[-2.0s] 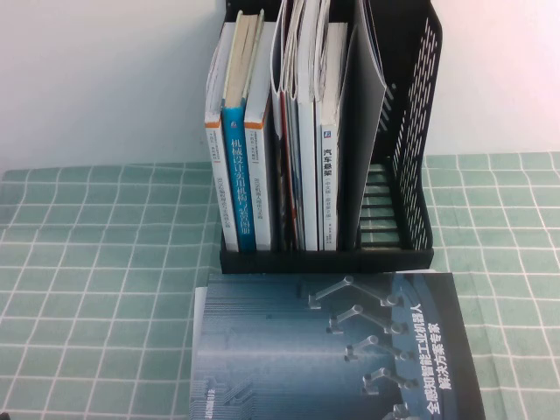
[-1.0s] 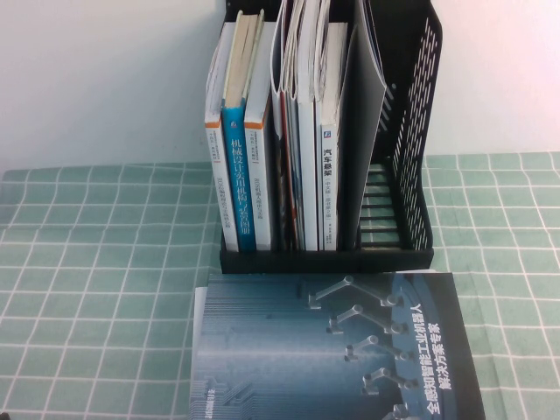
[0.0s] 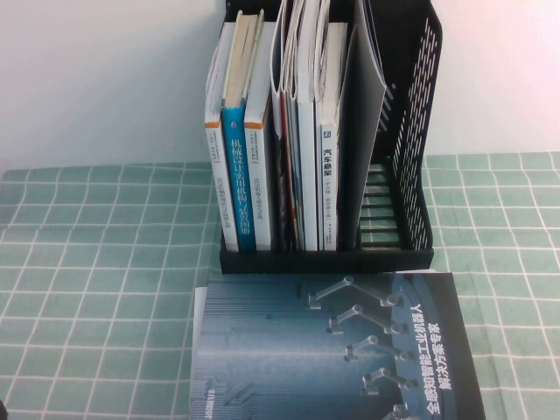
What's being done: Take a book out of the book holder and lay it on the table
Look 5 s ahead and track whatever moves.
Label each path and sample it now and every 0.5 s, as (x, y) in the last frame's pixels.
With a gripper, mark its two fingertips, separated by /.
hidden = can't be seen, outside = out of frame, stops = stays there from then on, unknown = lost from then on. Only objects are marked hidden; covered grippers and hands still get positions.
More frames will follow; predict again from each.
robot's left gripper: (3, 416)/(3, 416) outside outside outside (107, 165)/(107, 165) (322, 149)/(322, 149) (358, 156)/(358, 156) (371, 159)/(371, 159) (361, 140)/(361, 140) (348, 141)/(348, 141) (356, 156)/(356, 156)
robot's right gripper: outside outside outside outside outside (541, 262)/(541, 262) outside outside (429, 167)/(450, 150) (348, 155)/(375, 134) (366, 100)/(367, 99)

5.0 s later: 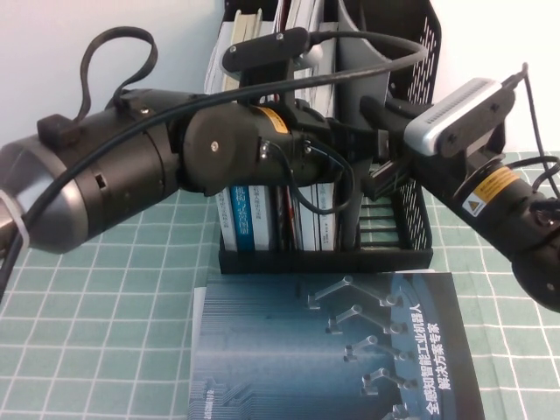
white and red robot brochure: (361, 119) (448, 84) (534, 48) (448, 173) (362, 297) (325, 355) stops
robot's left gripper: (356, 156)/(356, 156) (324, 42)/(324, 42) (163, 69)/(163, 69) (164, 174)/(164, 174) (176, 208)/(176, 208) (180, 194)/(180, 194) (168, 149)/(168, 149) outside outside outside outside
robot's right gripper: (366, 100)/(367, 99) outside outside (331, 308)/(331, 307) outside outside/(231, 418) (206, 385)/(214, 342) outside outside outside outside

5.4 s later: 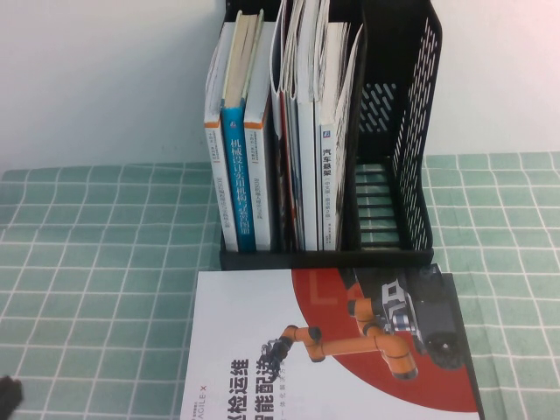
robot's left gripper: (31, 395)/(31, 395) outside outside stops

